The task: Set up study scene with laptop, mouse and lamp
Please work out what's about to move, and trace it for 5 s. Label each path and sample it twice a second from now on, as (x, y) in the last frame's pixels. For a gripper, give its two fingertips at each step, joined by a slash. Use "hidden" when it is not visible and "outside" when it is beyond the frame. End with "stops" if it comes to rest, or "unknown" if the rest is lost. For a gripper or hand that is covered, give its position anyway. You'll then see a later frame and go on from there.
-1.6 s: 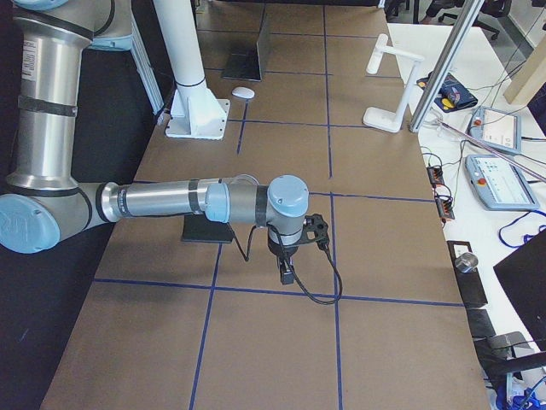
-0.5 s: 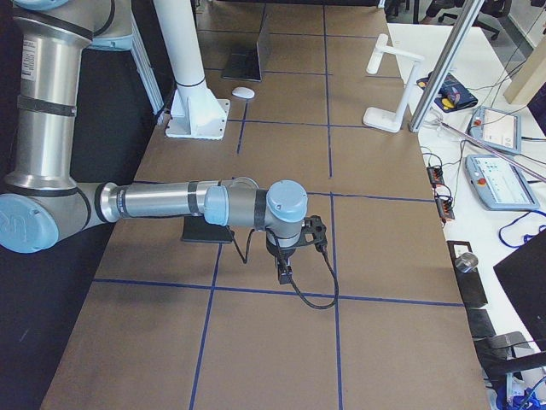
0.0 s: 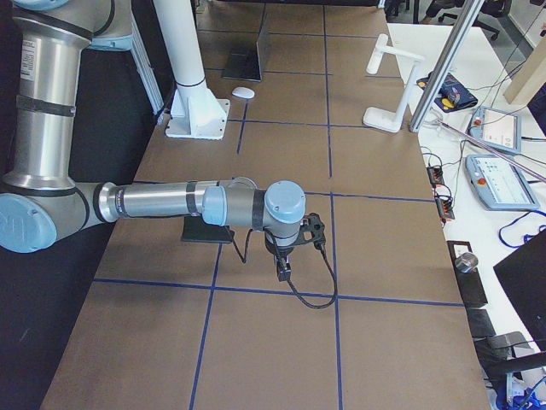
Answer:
open grey laptop: (251, 56) (251, 56) (251, 56) (251, 56) (251, 56) (251, 57) (252, 58) (253, 59) (271, 69) (292, 81) (303, 93)
robot's left gripper: outside outside/(272, 5) (259, 2)/(264, 8) (255, 11)/(264, 19) (252, 22)/(265, 28) (253, 29)/(265, 34) (260, 33)/(264, 34) (264, 35)/(265, 35) (282, 41)/(283, 41) (306, 54)/(307, 54) (324, 71)/(325, 71)

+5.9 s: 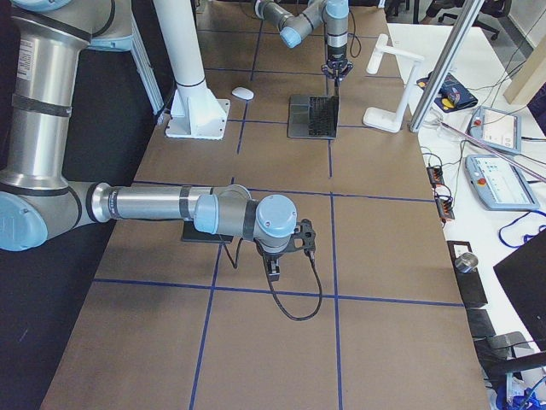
robot's left gripper: (335, 86)/(336, 85) (335, 86)/(337, 86) (325, 81)/(340, 80) (307, 61)/(326, 60) (288, 50)/(306, 50) (271, 57)/(287, 61) (255, 60)/(265, 67) (250, 64)/(259, 71) stops
robot's right gripper: (267, 242)/(271, 272) (268, 242)/(272, 272) (270, 236)/(274, 266) (272, 221)/(274, 250) (272, 208)/(270, 234) (260, 206)/(254, 229) (246, 216)/(240, 238) (234, 224)/(228, 246) (225, 228)/(220, 247) (223, 234)/(220, 243) (224, 230)/(224, 231)

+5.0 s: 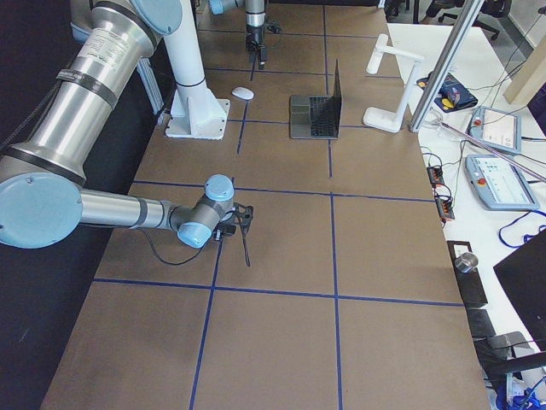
black mouse pad: (208, 223) (235, 202) (262, 182) (287, 168) (311, 162) (319, 161) stops
robot's left gripper: (251, 62)/(260, 69) (251, 61)/(260, 68) (251, 60)/(260, 67) (251, 60)/(260, 66) (251, 57)/(259, 64) (249, 57)/(257, 65) (243, 63)/(245, 73) (236, 68)/(236, 78) (240, 73)/(234, 84) (243, 81)/(233, 90) (246, 83)/(235, 92)
robot's right gripper: (224, 232)/(224, 232) (243, 202)/(243, 202) (272, 180)/(272, 180) (314, 171)/(314, 171) (332, 162)/(332, 162) (332, 158)/(331, 160) (337, 146)/(334, 162) stops

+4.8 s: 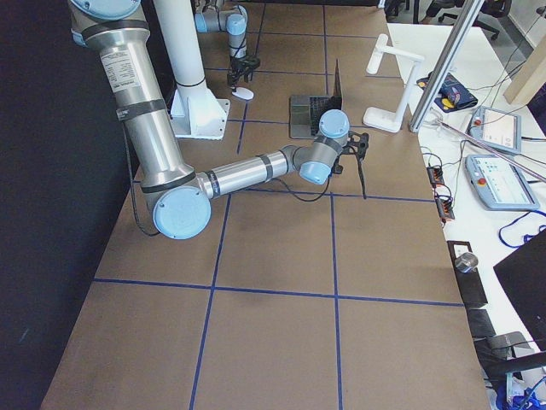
white computer mouse: (243, 93) (243, 93) (243, 93) (243, 93) (243, 93) (243, 93) (243, 93) (248, 94) (259, 99) (274, 111) hidden
robot's left gripper: (244, 82)/(234, 91) (248, 83)/(238, 93) (248, 84)/(237, 94) (246, 88)/(236, 97) (246, 89)/(235, 97) (245, 91)/(237, 97) (244, 91)/(237, 96) (250, 91)/(244, 97) (262, 97)/(255, 102) (276, 110)/(271, 117) (295, 129)/(292, 137)
robot's right gripper: (339, 144)/(334, 167) (337, 143)/(333, 165) (336, 141)/(332, 164) (336, 141)/(331, 164) (335, 140)/(331, 163) (335, 140)/(331, 162) (335, 139)/(331, 162) (335, 137)/(330, 160) (335, 142)/(330, 166) (329, 153)/(324, 176) (326, 164)/(321, 188)

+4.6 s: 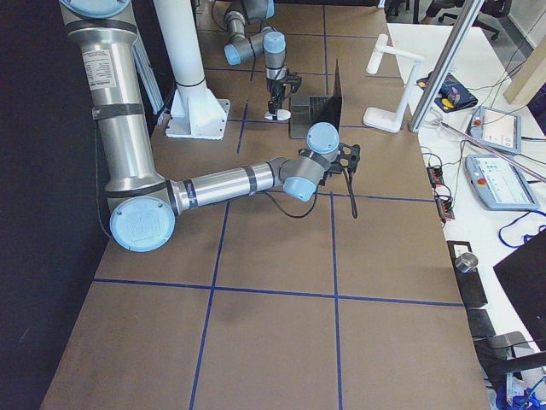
robot's left gripper: (280, 114)/(275, 121) (298, 133)/(296, 141) (308, 144)/(307, 153) (315, 149)/(314, 157) (316, 150)/(316, 158) (317, 151)/(317, 159) (316, 152)/(316, 160) (316, 152)/(315, 160) (316, 149)/(315, 161) (317, 148)/(317, 160) (314, 142)/(314, 154)
robot's right gripper: (328, 155)/(323, 179) (325, 167)/(321, 191) (325, 173)/(320, 197) stops

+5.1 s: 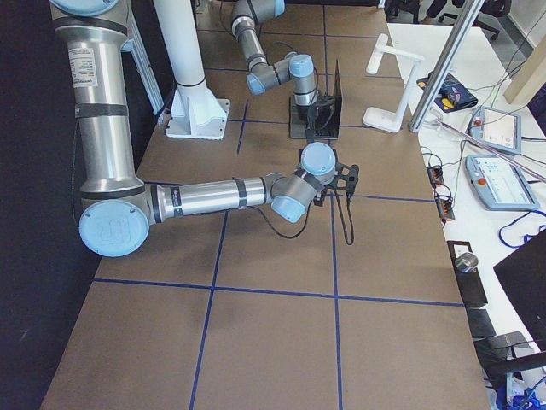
robot's left gripper: (312, 137)/(312, 149) (306, 117)/(305, 127) (305, 94)/(302, 104) (313, 73)/(308, 82) (321, 48)/(315, 57) (319, 23)/(312, 32) outside/(308, 2) outside outside stops
robot's right gripper: (327, 173)/(322, 198) (330, 174)/(324, 200) (328, 185)/(323, 211) (330, 209)/(327, 236) (317, 242)/(321, 270) (307, 251)/(312, 280) (305, 250)/(310, 279) (293, 248)/(297, 277) (284, 247)/(289, 275) stops

